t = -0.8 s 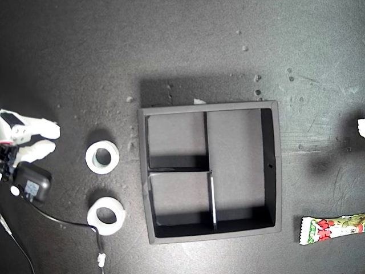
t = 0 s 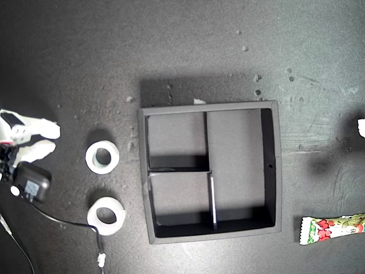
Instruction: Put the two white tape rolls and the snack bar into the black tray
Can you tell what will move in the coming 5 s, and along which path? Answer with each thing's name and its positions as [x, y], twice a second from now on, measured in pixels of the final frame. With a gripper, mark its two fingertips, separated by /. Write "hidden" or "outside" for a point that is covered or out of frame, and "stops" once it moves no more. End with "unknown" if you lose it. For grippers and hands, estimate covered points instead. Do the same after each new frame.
small white tape roll: [102, 157] [102, 157] [102, 157] [102, 157] [102, 157] [102, 157] [99, 155] [104, 155] [151, 174] [188, 208] [182, 194]
left gripper: [59, 133]/[55, 146] [59, 133]/[55, 146] [72, 134]/[67, 148] [86, 134]/[79, 151] [98, 137]/[89, 155] [105, 150]/[92, 161] [103, 154]/[91, 161] [105, 155]/[96, 160] [152, 175]/[141, 181] [190, 208]/[180, 213] [182, 190]/[171, 198]
right gripper: [359, 122]/[359, 132] [359, 122]/[359, 132] [353, 124]/[353, 135] [348, 126]/[347, 137] [344, 127]/[342, 138] [345, 121]/[342, 133] [345, 114]/[342, 126] [349, 117]/[347, 129] [356, 164]/[357, 177] [319, 216]/[326, 234] [326, 211]/[340, 248]

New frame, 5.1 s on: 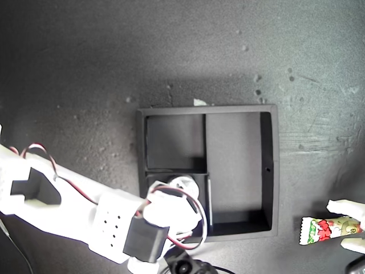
large white tape roll: hidden hidden [106, 216] [105, 215] [108, 203] [131, 172] [162, 158] [171, 152] [167, 148] stops
green wrapped snack bar: [354, 224] [352, 224] [345, 210] [324, 188] [309, 179] [284, 152] [258, 154] [248, 163] stops
left gripper: [184, 188]/[171, 197] [192, 187]/[179, 198] [84, 208]/[76, 215] [105, 220]/[94, 228] [112, 200]/[103, 207] [133, 171]/[123, 177] [163, 157]/[152, 163] [170, 149]/[160, 156] [111, 130]/[103, 143] [62, 134]/[58, 147] [56, 144]/[52, 154]
right gripper: [328, 205]/[342, 243] [340, 215]/[350, 233] [338, 201]/[344, 219] [315, 178]/[319, 198] [292, 179]/[310, 194] [266, 157]/[281, 173] [229, 159]/[252, 176] [245, 150]/[273, 173] outside [350, 136]/[350, 147] [356, 131]/[356, 142]

